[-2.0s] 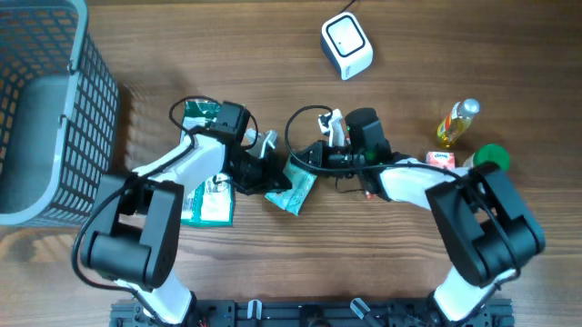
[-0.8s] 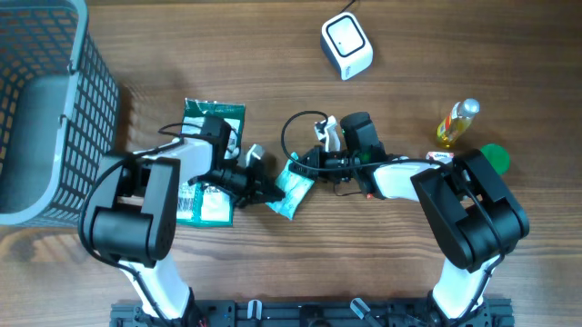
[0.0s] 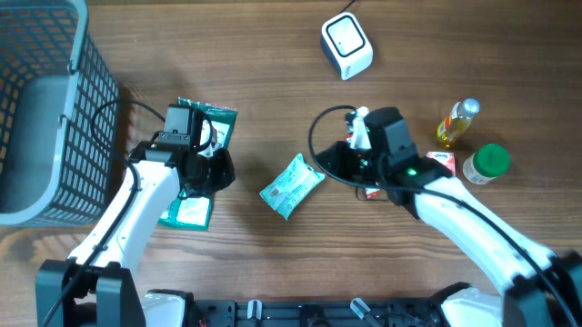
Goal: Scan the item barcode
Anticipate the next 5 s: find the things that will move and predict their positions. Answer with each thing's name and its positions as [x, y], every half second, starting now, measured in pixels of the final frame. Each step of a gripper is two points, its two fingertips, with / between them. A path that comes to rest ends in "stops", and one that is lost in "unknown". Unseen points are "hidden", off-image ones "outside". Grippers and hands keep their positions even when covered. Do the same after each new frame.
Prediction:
robot's left gripper: [230, 178]/[230, 178] [231, 183]/[231, 183] [237, 195]/[237, 195] [255, 193]/[255, 193] [257, 192]/[257, 192] [258, 177]/[258, 177] [274, 189]/[274, 189] [275, 189]/[275, 189] [275, 189]/[275, 189] [259, 179]/[259, 179] [190, 142]/[212, 135]
robot's right gripper: [320, 159]/[322, 160] [336, 171]/[339, 172] [337, 173]/[340, 175] [328, 180]/[332, 181] [331, 189]/[335, 190] [316, 165]/[337, 170] [317, 167]/[335, 171] [305, 174]/[316, 177] [308, 178]/[310, 179] stops

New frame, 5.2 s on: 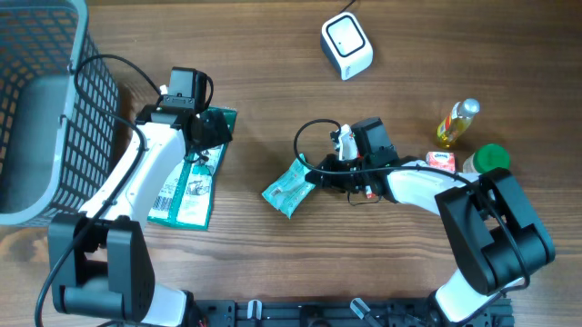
small teal wipes packet: [292, 186] [292, 186] [292, 186] [293, 188] [306, 158] [336, 74] hidden [356, 29] hidden hidden [340, 98]
robot's right gripper: [308, 179]/[310, 179] [308, 179]/[310, 179] [308, 179]/[310, 179] [308, 179]/[310, 179] [322, 173]/[324, 174] [353, 59]/[356, 58] outside [343, 8]/[345, 5] [329, 36]/[331, 34] [331, 36]/[334, 34] [341, 117]/[344, 115]

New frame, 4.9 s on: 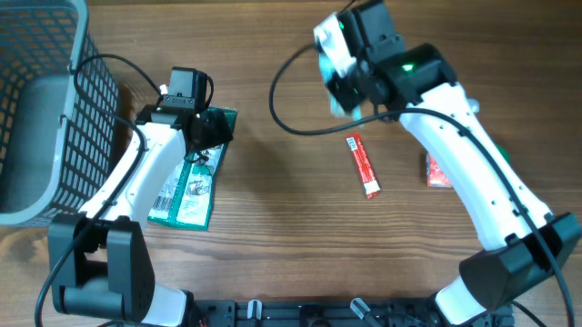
small teal wipes packet: [339, 86] [345, 145] [350, 181] [353, 183] [353, 184] [358, 183] [365, 179] [353, 174] [349, 169] [362, 163] hidden
thin red sachet: [363, 165] [363, 165] [365, 165] [370, 164] [370, 164] [375, 162] [380, 160] hidden [380, 160] hidden hidden
robot's right gripper: [342, 87]/[345, 84] [340, 166]/[342, 165] [344, 157]/[372, 145] [305, 156]/[330, 154] [302, 174]/[325, 173] [347, 182]/[371, 181] [337, 176]/[357, 176] [313, 175]/[319, 175] [327, 183]/[327, 183] [355, 174]/[355, 174] [313, 168]/[324, 171]

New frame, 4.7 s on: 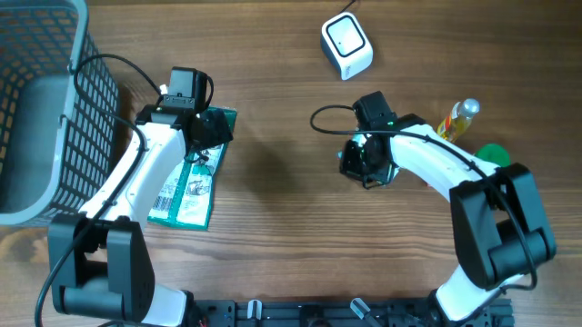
large green and white 3M package: [194, 164] [194, 164] [194, 165] [205, 165] [254, 165] [261, 166] [263, 168] [274, 173] [279, 174] stops
robot's left gripper: [178, 145]/[219, 131] [182, 134]/[217, 123] [176, 141]/[176, 141] [193, 161]/[193, 161] [256, 159]/[256, 159] [237, 157]/[237, 157] [233, 167]/[233, 167] [247, 172]/[247, 172] [253, 179]/[253, 179] stops
robot's right gripper: [345, 173]/[348, 174] [302, 172]/[318, 175] [302, 169]/[320, 173] [306, 171]/[323, 175] [314, 170]/[332, 175] [309, 172]/[330, 178] [302, 183]/[319, 188] [286, 191]/[301, 198] [281, 171]/[301, 175] [295, 174]/[315, 181] [285, 185]/[301, 189]

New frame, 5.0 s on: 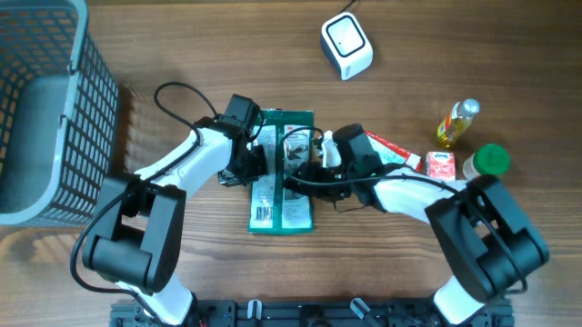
large green and white 3M package: [281, 172] [281, 172] [283, 171] [284, 171] [284, 171] [284, 171] [284, 171] [286, 173] [296, 114] [310, 47] [324, 29]
robot's left gripper: [254, 177]/[254, 177] [255, 177]/[255, 177] [256, 175]/[256, 175] [200, 121]/[211, 117] [163, 129]/[205, 116] stops
robot's right gripper: [285, 185]/[301, 189] [282, 186]/[293, 189] [289, 190]/[290, 190] [289, 191]/[290, 191] [289, 191]/[290, 191] [289, 191]/[290, 191] [289, 191]/[290, 191] [290, 195]/[291, 195] [297, 138]/[297, 138] [328, 44]/[329, 43] outside

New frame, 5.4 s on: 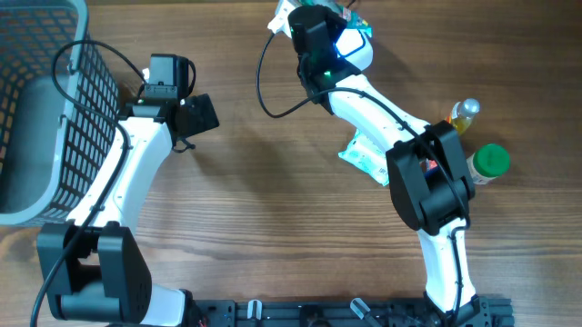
large green and white 3M package: [335, 15] [329, 24] [331, 22] hidden [322, 133] [317, 159] stops
robot's right gripper: [326, 13]/[327, 13] [318, 35]/[319, 35] [317, 33]/[318, 32] [332, 24]/[333, 24] [322, 151]/[323, 151] [322, 143]/[354, 141] [317, 131]/[359, 126] [316, 128]/[358, 123] [318, 116]/[362, 111] [364, 95]/[422, 83] [465, 147]/[538, 134]

